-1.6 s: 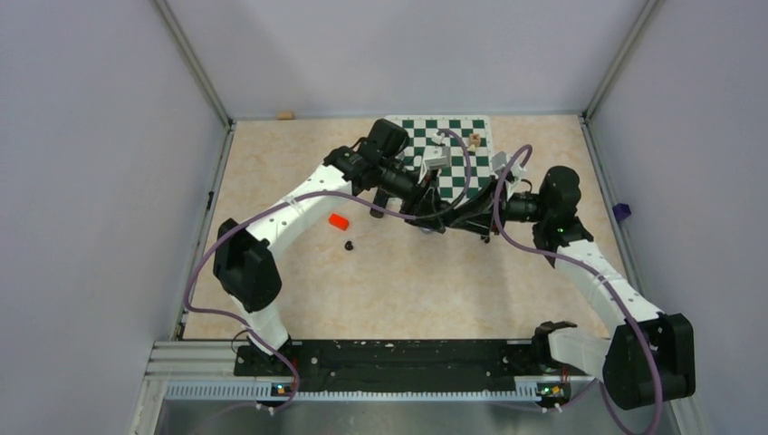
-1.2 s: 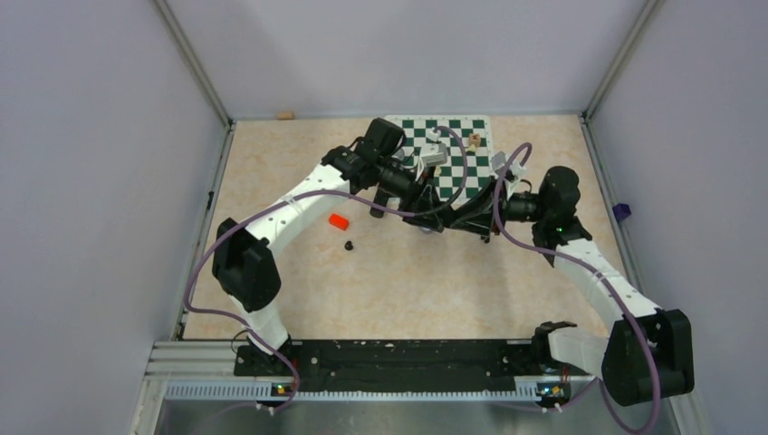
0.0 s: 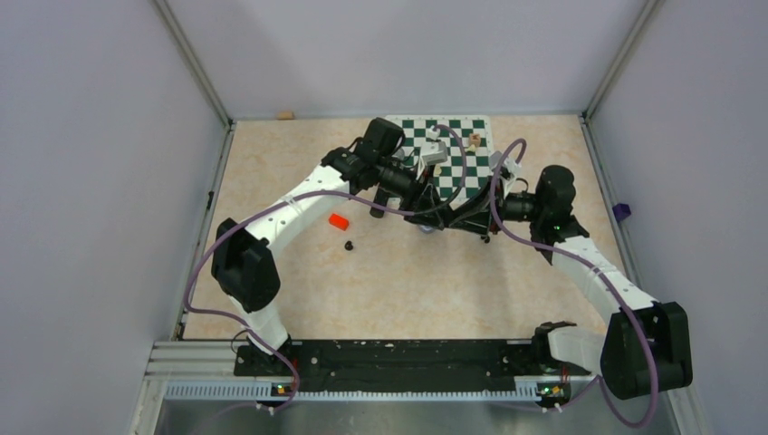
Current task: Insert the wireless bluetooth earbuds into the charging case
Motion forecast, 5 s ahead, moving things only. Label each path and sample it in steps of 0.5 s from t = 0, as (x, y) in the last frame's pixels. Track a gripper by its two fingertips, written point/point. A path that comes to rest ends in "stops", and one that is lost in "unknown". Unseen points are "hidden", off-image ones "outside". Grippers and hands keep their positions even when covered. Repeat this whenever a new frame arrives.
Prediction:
black charging case: (445, 217) (446, 217) (448, 216) (450, 217) (451, 216) (436, 199) (398, 190) (404, 193) stops
robot's left gripper: (445, 214)/(444, 226) (445, 216)/(445, 222) (444, 217)/(444, 223) (444, 217)/(444, 224) (445, 220)/(445, 226) (425, 196)/(426, 203) (391, 195)/(393, 202) (398, 197)/(399, 204) stops
robot's right gripper: (449, 221)/(449, 215) (449, 220)/(449, 213) (450, 223)/(450, 210) (453, 217)/(454, 204) (462, 210)/(467, 191) (485, 197)/(500, 176) (492, 230)/(502, 222) (493, 237)/(499, 233) (484, 235)/(489, 231) (481, 236)/(485, 233) (476, 244)/(476, 244)

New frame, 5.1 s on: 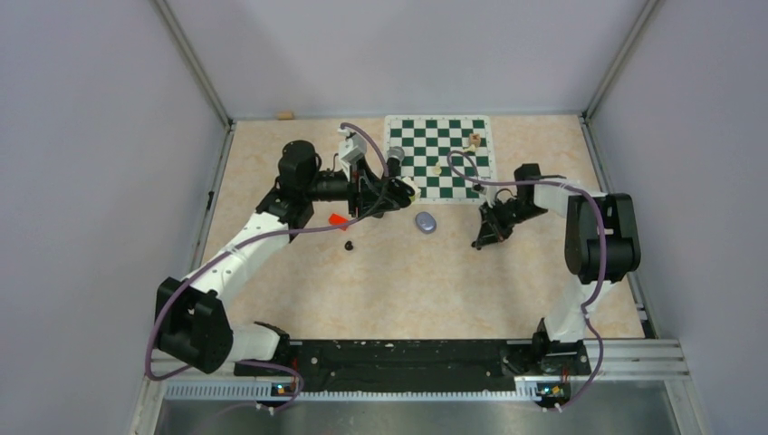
black charging case: (404, 193) (409, 196) (413, 198) (418, 204) (423, 212) (428, 220) (429, 219) (429, 217) stops
black earbud: (475, 245) (475, 220) (475, 194) (464, 197) (451, 209) (437, 220) (435, 220) (434, 219) (433, 218) hidden hidden
robot's left gripper: (399, 197)/(400, 205) (401, 198)/(402, 206) (407, 206)/(407, 213) (414, 199)/(413, 207) (424, 225)/(422, 233) (424, 224)/(422, 232) (424, 223)/(423, 230) (426, 220)/(424, 228) stops
robot's right gripper: (476, 245)/(476, 245) (478, 242)/(478, 241) (481, 199)/(481, 198) (462, 177)/(462, 176) (450, 205)/(450, 204) (443, 219)/(443, 217) (437, 221)/(437, 219) (434, 220)/(435, 219) (434, 217)/(434, 216) stops

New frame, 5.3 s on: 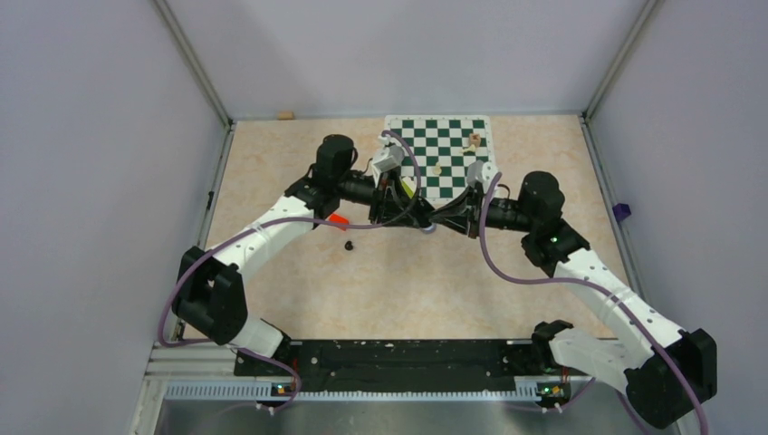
black charging case: (425, 213) (425, 213) (422, 214) (419, 215) (352, 188) (307, 180) (310, 186) (313, 190) (314, 193) stops
black earbud: (348, 245) (348, 245) (348, 245) (348, 245) (348, 245) (348, 245) (348, 245) (348, 245) (354, 246) (385, 241) (435, 236)
robot's left gripper: (422, 217)/(421, 224) (422, 217)/(421, 224) (422, 217)/(421, 225) (413, 218)/(412, 226) (349, 174)/(351, 183) (304, 182)/(308, 191) (306, 188)/(309, 197) (308, 193)/(311, 202) (309, 197)/(312, 206) (310, 196)/(313, 205) (315, 198)/(317, 207)
robot's right gripper: (429, 216)/(429, 215) (428, 220)/(429, 213) (429, 223)/(431, 208) (438, 212)/(448, 179) (409, 210)/(419, 188) (361, 240)/(369, 225) (345, 251)/(354, 239) (344, 249)/(349, 243) (350, 248)/(352, 246) (387, 232)/(389, 229) (443, 230)/(445, 227)

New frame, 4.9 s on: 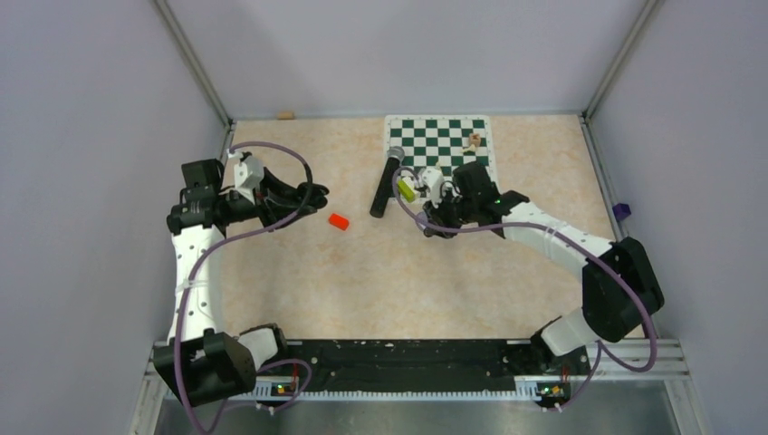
black earbud: (428, 233) (464, 249) (474, 254) (474, 254) (474, 254) (474, 254) (474, 254) (474, 254) (474, 250) (476, 247) (474, 240)
robot's right gripper: (427, 230)/(429, 227) (472, 246)/(473, 243) (470, 254)/(473, 240) (471, 250)/(476, 228) (468, 267)/(475, 249) (468, 268)/(475, 252) (468, 267)/(474, 252) (469, 260)/(475, 247) (472, 252)/(474, 248) (475, 249)/(476, 246) (474, 240)/(475, 239)

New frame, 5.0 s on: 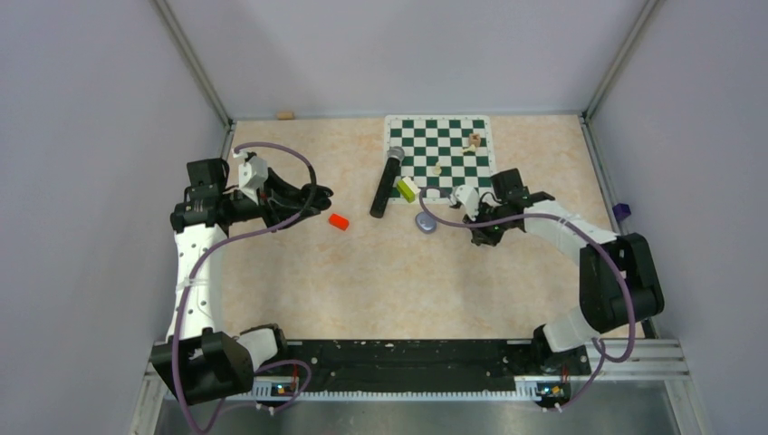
black charging case: (322, 197) (345, 199) (368, 188) (401, 209) (417, 222) (420, 227) stops
black earbud: (475, 242) (462, 213) (449, 195) (443, 203) (434, 214) (429, 220) (428, 222) (425, 224) hidden hidden hidden
robot's left gripper: (318, 199)/(320, 209) (337, 203)/(339, 212) (363, 173)/(364, 181) (405, 213)/(403, 222) (415, 226)/(413, 234) (417, 230)/(415, 238) stops
robot's right gripper: (474, 241)/(475, 240) (465, 209)/(465, 208) (448, 186)/(449, 185) (445, 205)/(445, 204) (437, 213)/(437, 212) (429, 220)/(429, 219) (426, 222)/(426, 221) (424, 223)/(423, 222) (421, 221)/(421, 220) stops

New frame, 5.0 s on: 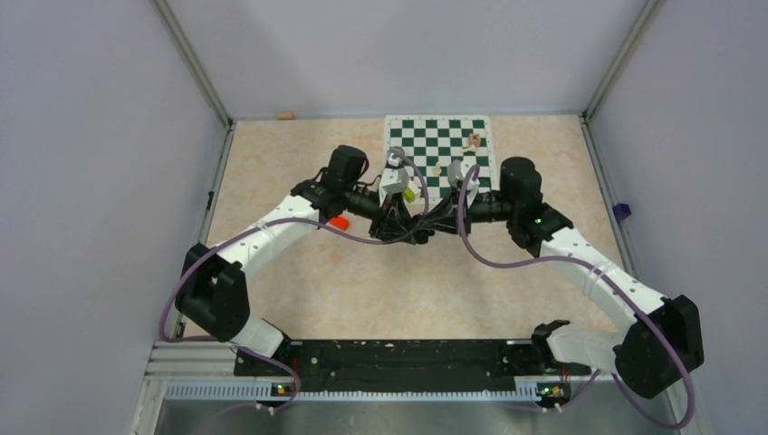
robot's right gripper: (418, 224)/(418, 223) (415, 225)/(415, 224) (415, 225)/(415, 223) (414, 228)/(414, 221) (424, 227)/(426, 203) (429, 211)/(442, 175) (428, 218)/(439, 182) (427, 211)/(442, 180) (425, 219)/(438, 186) (426, 218)/(438, 184) (428, 210)/(445, 176)

